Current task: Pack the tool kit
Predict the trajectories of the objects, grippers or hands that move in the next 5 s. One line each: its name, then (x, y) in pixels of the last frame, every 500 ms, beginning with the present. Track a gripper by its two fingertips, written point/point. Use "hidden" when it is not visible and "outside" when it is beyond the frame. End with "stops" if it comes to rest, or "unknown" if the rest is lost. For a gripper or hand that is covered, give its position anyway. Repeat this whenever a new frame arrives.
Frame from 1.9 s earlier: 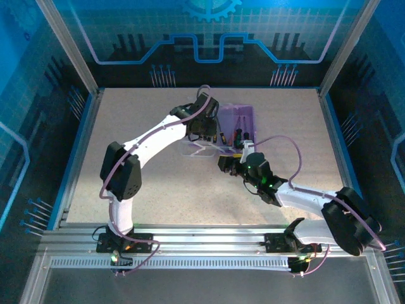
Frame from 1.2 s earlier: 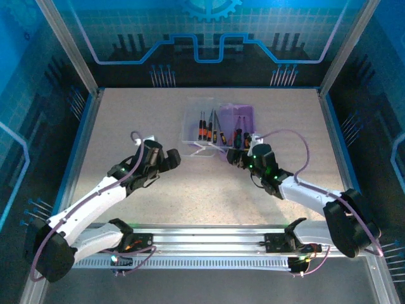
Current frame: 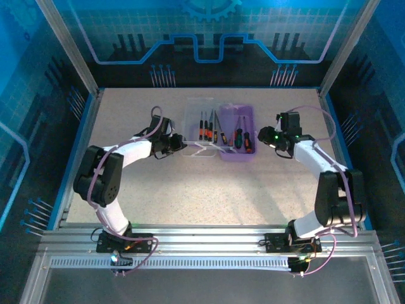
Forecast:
purple toolbox with clear lid: (220, 130) (218, 130) (208, 132) (199, 134) (202, 136) (203, 138) (203, 140) stops
robot's left gripper: (180, 147)/(185, 144) (179, 146)/(179, 146) (168, 146)/(168, 146) (162, 140)/(162, 140) (179, 134)/(181, 134) (204, 139)/(206, 139) (193, 131)/(209, 133) (182, 124)/(204, 125) (186, 135)/(204, 138) (186, 136)/(202, 136) (186, 135)/(201, 135)
robot's right gripper: (261, 135)/(268, 139) (263, 136)/(272, 140) (253, 140)/(260, 145) (234, 145)/(240, 148) (231, 147)/(237, 150) (223, 153)/(229, 156) (224, 155)/(231, 158) (227, 153)/(235, 156) (228, 152)/(236, 155) (224, 151)/(232, 153) (224, 144)/(231, 148)

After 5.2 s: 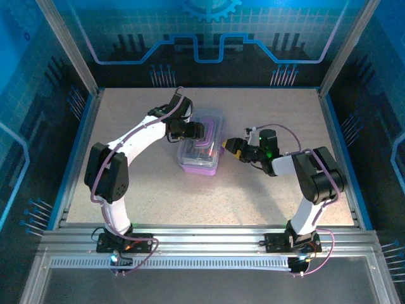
robot's right gripper: (223, 145)/(229, 150) (228, 143)/(233, 150) (219, 141)/(223, 149) (219, 138)/(222, 146) (222, 137)/(224, 145) (224, 137)/(225, 144) (224, 137)/(225, 144) (223, 134)/(226, 140) (217, 126)/(219, 130) (245, 131)/(246, 133) (233, 148)/(235, 150)

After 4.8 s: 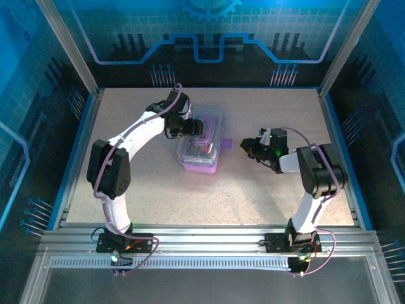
robot's right gripper: (239, 144)/(240, 146) (229, 145)/(230, 147) (227, 142)/(228, 144) (224, 136)/(226, 140) (224, 132)/(225, 137) (222, 131)/(224, 137) (221, 133)/(223, 139) (220, 136)/(223, 142) (221, 132)/(223, 139) (224, 130)/(226, 134) (222, 133)/(225, 138)

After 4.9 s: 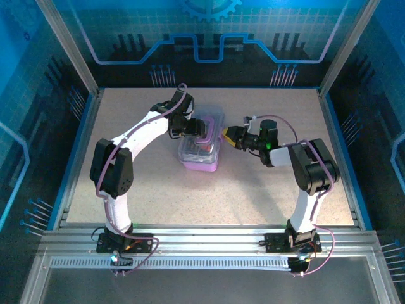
robot's right gripper: (222, 132)/(225, 137) (222, 135)/(225, 140) (223, 136)/(226, 141) (223, 138)/(226, 141) (225, 139)/(227, 142) (224, 138)/(228, 143) (223, 137)/(226, 142) (223, 135)/(226, 140) (224, 131)/(226, 135) (232, 133)/(235, 139) (224, 135)/(225, 142)

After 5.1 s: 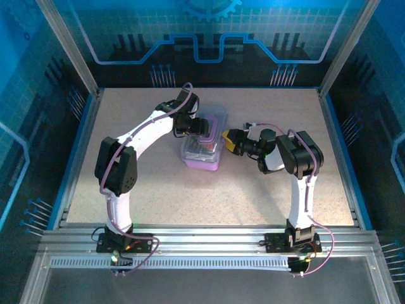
robot's left gripper: (190, 134)/(204, 134) (190, 133)/(204, 134) (190, 133)/(205, 134) (190, 133)/(205, 134) (190, 133)/(205, 133) (191, 133)/(205, 133) (191, 132)/(205, 133) (191, 130)/(206, 130) (193, 137)/(213, 134) (165, 116)/(189, 115) (127, 152)/(150, 152)
robot's right gripper: (222, 134)/(223, 142) (223, 134)/(224, 141) (227, 134)/(227, 141) (228, 135)/(228, 140) (227, 136)/(228, 140) (227, 137)/(228, 139) (226, 139)/(226, 139) (226, 141)/(227, 143) (230, 137)/(232, 140) (244, 117)/(255, 123) (245, 131)/(268, 124)

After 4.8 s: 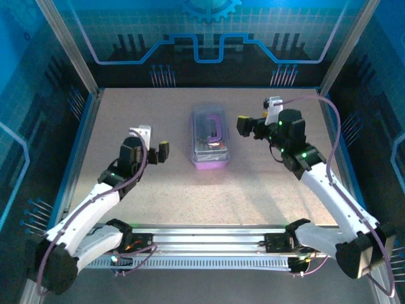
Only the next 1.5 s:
robot's left gripper: (139, 139)/(163, 142) (125, 151)/(146, 149) (133, 140)/(153, 140) (134, 141)/(154, 141)
robot's right gripper: (241, 118)/(264, 115) (245, 135)/(268, 126) (249, 145)/(270, 136) (257, 153)/(278, 148)

